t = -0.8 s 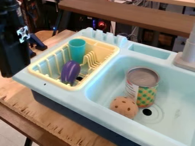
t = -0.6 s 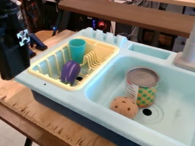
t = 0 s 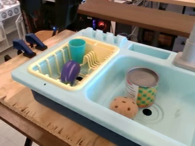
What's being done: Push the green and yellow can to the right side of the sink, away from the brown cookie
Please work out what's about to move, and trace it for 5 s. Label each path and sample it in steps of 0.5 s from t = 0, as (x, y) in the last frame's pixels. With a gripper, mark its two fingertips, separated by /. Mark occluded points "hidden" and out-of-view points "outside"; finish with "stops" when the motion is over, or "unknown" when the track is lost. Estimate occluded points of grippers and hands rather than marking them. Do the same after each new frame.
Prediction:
green and yellow can: (142, 87) (142, 87) (142, 87) (142, 87) (142, 87) (142, 87) (142, 87) (142, 87) (142, 87) (147, 90) (168, 101)
black robot gripper: (35, 17)/(60, 28) (43, 16)/(65, 30) (68, 24)/(89, 42) (77, 35)/(97, 53) (76, 49)/(96, 64) (75, 50)/(95, 65) (84, 51)/(105, 66) (91, 59)/(111, 74) (97, 61)/(116, 76) (101, 63)/(118, 79) (117, 73)/(134, 91)

